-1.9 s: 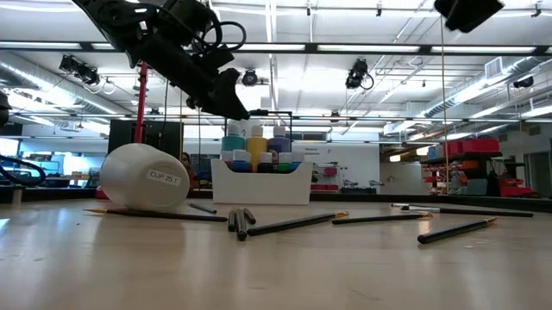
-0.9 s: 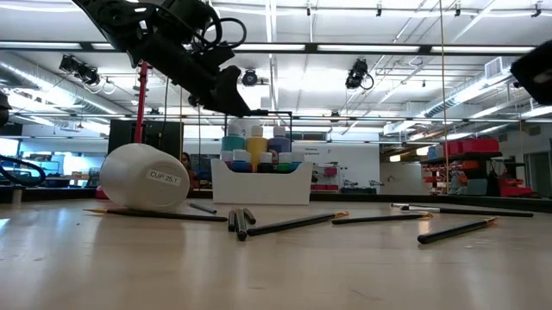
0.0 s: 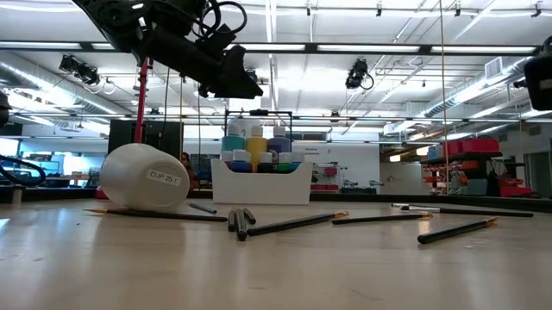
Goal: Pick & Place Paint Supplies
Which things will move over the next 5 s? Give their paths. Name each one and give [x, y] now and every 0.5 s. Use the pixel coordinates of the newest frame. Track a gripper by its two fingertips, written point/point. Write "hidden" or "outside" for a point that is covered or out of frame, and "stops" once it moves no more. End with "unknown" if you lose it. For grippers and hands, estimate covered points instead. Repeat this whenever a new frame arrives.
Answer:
green paint bottle: hidden hidden hidden hidden [464, 65] [370, 51] [279, 96] [268, 148] [267, 167] [265, 173] [265, 174]
black paintbrush: hidden hidden hidden [545, 224] [505, 220] stops
robot's left gripper: [255, 96]/[262, 93] [256, 95]/[263, 92] [256, 95]/[263, 92] [257, 94]/[264, 90] [257, 94]/[264, 90] [253, 90]/[261, 89] [241, 78]/[249, 79] stops
robot's right gripper: outside outside outside outside [450, 33]/[449, 46] [361, 24]/[364, 35] [263, 77]/[274, 83] [251, 134]/[262, 134] [252, 158]/[263, 158] [252, 165]/[265, 166] [245, 160]/[259, 160]

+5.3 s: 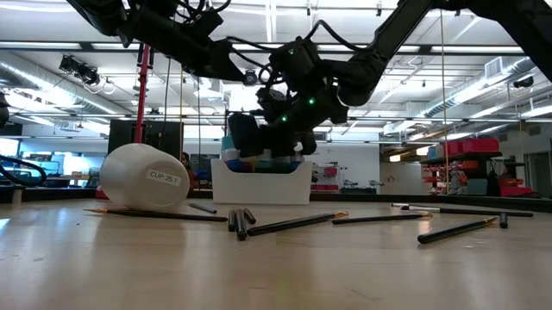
white plastic cup: [145, 178] [145, 178] [145, 178] [147, 179] [131, 179] [72, 179] [58, 179] [39, 179] [22, 177] [10, 175] [5, 173]
thin black paintbrush with orange tip: [155, 214] [155, 214] [155, 214] [152, 215] [124, 218] hidden hidden hidden hidden hidden hidden
robot's left gripper: [237, 78]/[245, 78] [234, 78]/[239, 77] [172, 119]/[174, 112] [149, 140]/[149, 131] [154, 156]/[156, 148] [156, 151]/[156, 150] [178, 93]/[176, 84] [134, 120]/[129, 99] [115, 151]/[113, 138] [66, 146]/[69, 132] [15, 160]/[21, 141]
robot's right gripper: [240, 155]/[256, 156] [244, 101]/[259, 102] [256, 81]/[269, 84] [252, 80]/[265, 85] [251, 80]/[263, 85] [252, 81]/[264, 86] stops

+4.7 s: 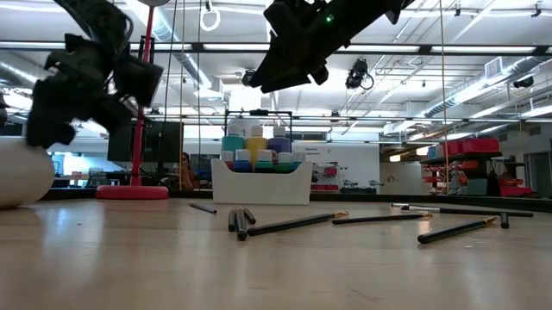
white plastic cup: [7, 174] [4, 173] [5, 168] [50, 149] [139, 144] [151, 155] [142, 162] stops
robot's left gripper: [27, 158]/[31, 144] [9, 150]/[17, 134] outside [75, 111]/[75, 111] [154, 95]/[154, 95] [145, 122]/[145, 122] [145, 126]/[143, 124] [159, 83]/[158, 79] [81, 59]/[81, 49] outside outside

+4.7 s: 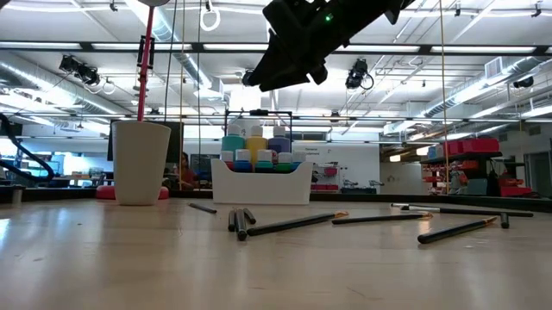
thin black paintbrush with orange tip: hidden hidden hidden hidden hidden [126, 28] [167, 50] [178, 79] [162, 123] hidden hidden
robot's left gripper: outside outside outside outside outside outside [201, 13]/[201, 13] [192, 56]/[192, 56] [176, 102]/[176, 102] [165, 122]/[173, 124] [195, 72]/[205, 75]
robot's right gripper: [251, 83]/[261, 89] [248, 80]/[257, 89] [249, 82]/[258, 90] [249, 82]/[258, 90] [250, 83]/[259, 91] [248, 80]/[257, 91] [248, 77]/[256, 91] [267, 97]/[275, 110] [265, 95]/[273, 106] [264, 94]/[272, 105] [240, 62]/[250, 78]

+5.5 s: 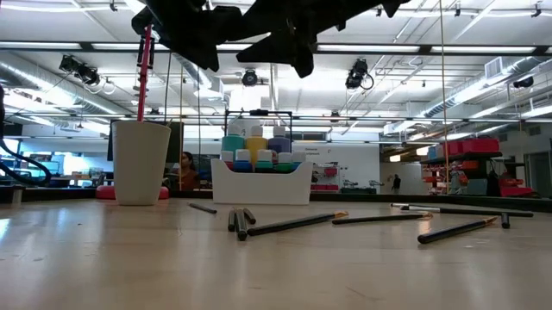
black paintbrush with silver ferrule: [467, 212] [467, 212] [467, 212] [467, 212] [467, 212] [468, 212] [469, 212] [463, 186] [445, 123] [427, 59] [402, 22]
robot's left gripper: [207, 67]/[216, 69] [208, 69]/[217, 71] [211, 65]/[221, 66] [217, 63]/[227, 63] [219, 62]/[229, 62] [241, 49]/[251, 49] [247, 48]/[256, 49] [247, 49]/[256, 50] [238, 13]/[246, 11] outside outside
robot's right gripper: [229, 38]/[238, 58] [228, 35]/[236, 55] [324, 77]/[323, 91] [423, 82]/[427, 84] [413, 157]/[415, 162] [415, 214]/[417, 211] [415, 217]/[416, 217] [370, 165]/[370, 165] outside outside outside

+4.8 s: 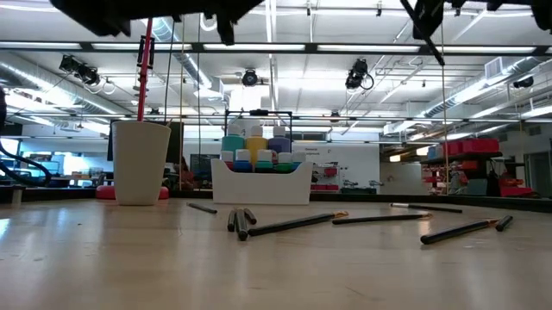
white plastic cup: [141, 163] [141, 163] [141, 163] [141, 163] [141, 163] [141, 163] [141, 163] [141, 163] [142, 162] [150, 161] [161, 164]
black paintbrush with silver ferrule: [416, 21] [381, 24] [347, 27] [320, 29] [322, 26] [320, 35] [266, 47] [170, 49] [142, 105] hidden hidden
robot's left gripper: outside outside outside [322, 4]/outside [321, 11]/outside [325, 6]/[325, 4] [290, 27]/[291, 25] [175, 32]/[176, 31] [146, 109]/[149, 108] [141, 131]/[145, 130] [157, 114]/[165, 112]
robot's right gripper: outside outside outside outside outside outside outside/[303, 3] outside/[308, 6] stops

